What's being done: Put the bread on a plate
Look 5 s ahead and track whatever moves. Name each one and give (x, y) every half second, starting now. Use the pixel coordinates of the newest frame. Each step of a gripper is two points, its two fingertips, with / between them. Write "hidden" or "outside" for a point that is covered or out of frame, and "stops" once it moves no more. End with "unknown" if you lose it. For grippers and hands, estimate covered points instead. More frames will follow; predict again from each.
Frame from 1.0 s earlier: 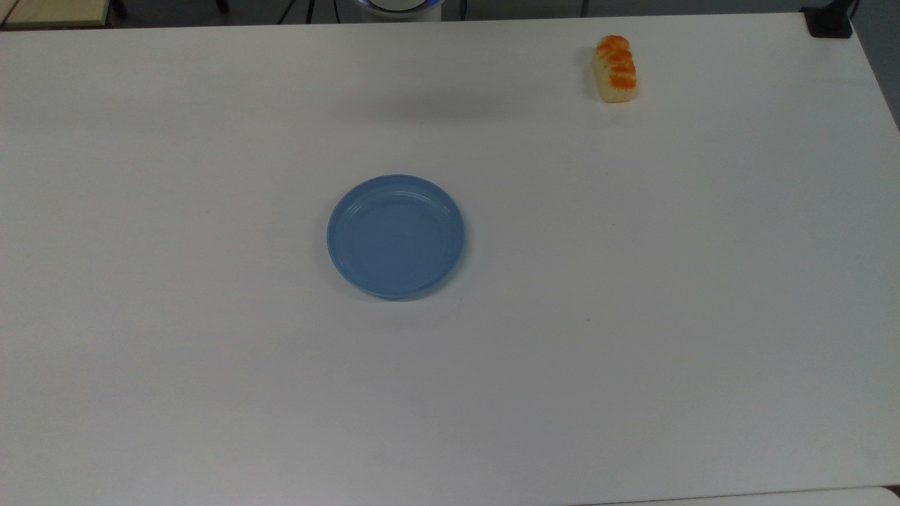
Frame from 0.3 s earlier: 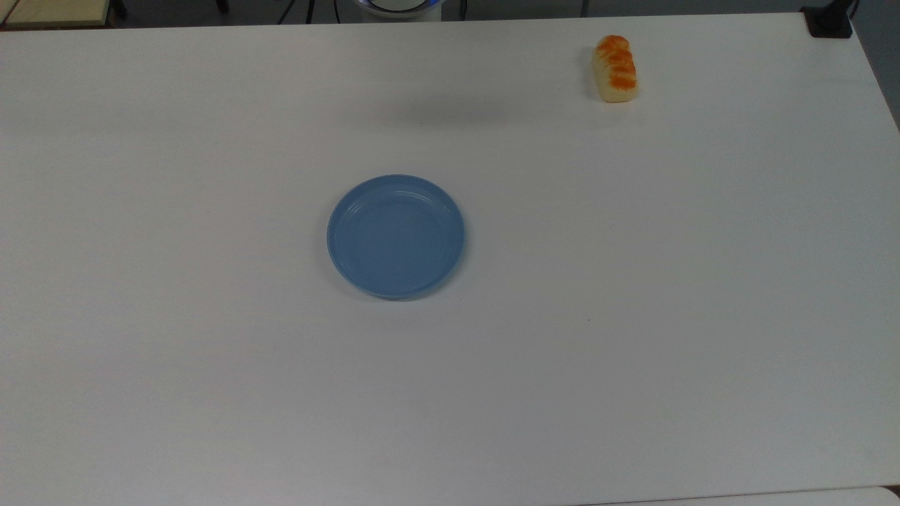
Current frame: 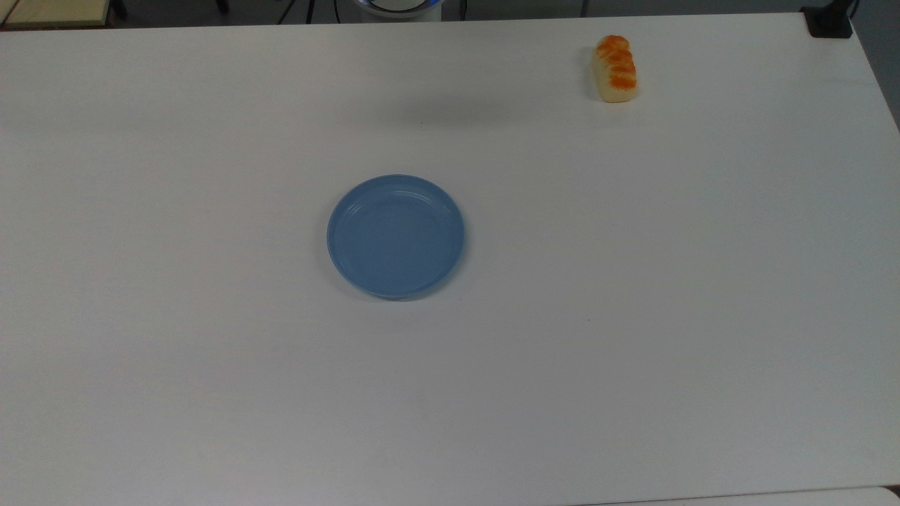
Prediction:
gripper: (282, 0)/outside (283, 6)/(366, 2) (295, 4)/outside outside (487, 18)/(558, 14) outside outside (591, 30)/(643, 14) (598, 38)/(649, 24) (594, 63)/(643, 52) (594, 69)/(634, 60)

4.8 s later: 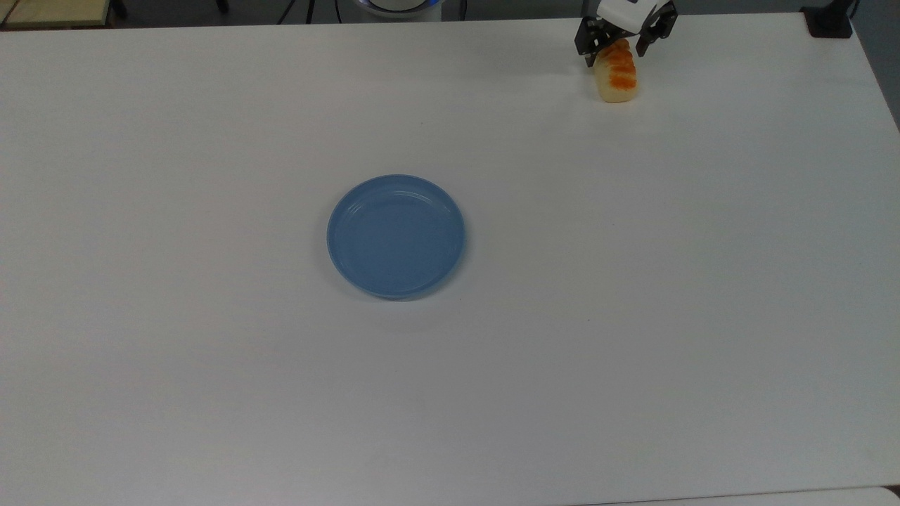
toasted bread roll: (615, 69) (618, 75) (615, 81) (538, 113) (459, 149) (413, 187) (409, 214) (406, 235) stops
gripper: (594, 66)/(641, 56) (604, 71)/(626, 66) (602, 78)/(624, 75) (537, 101)/(565, 99) (447, 143)/(476, 144) (405, 180)/(432, 183) (401, 207)/(426, 209) (397, 228)/(423, 230) (383, 225)/(437, 229) (364, 174)/(433, 183) (310, 33)/(391, 46)

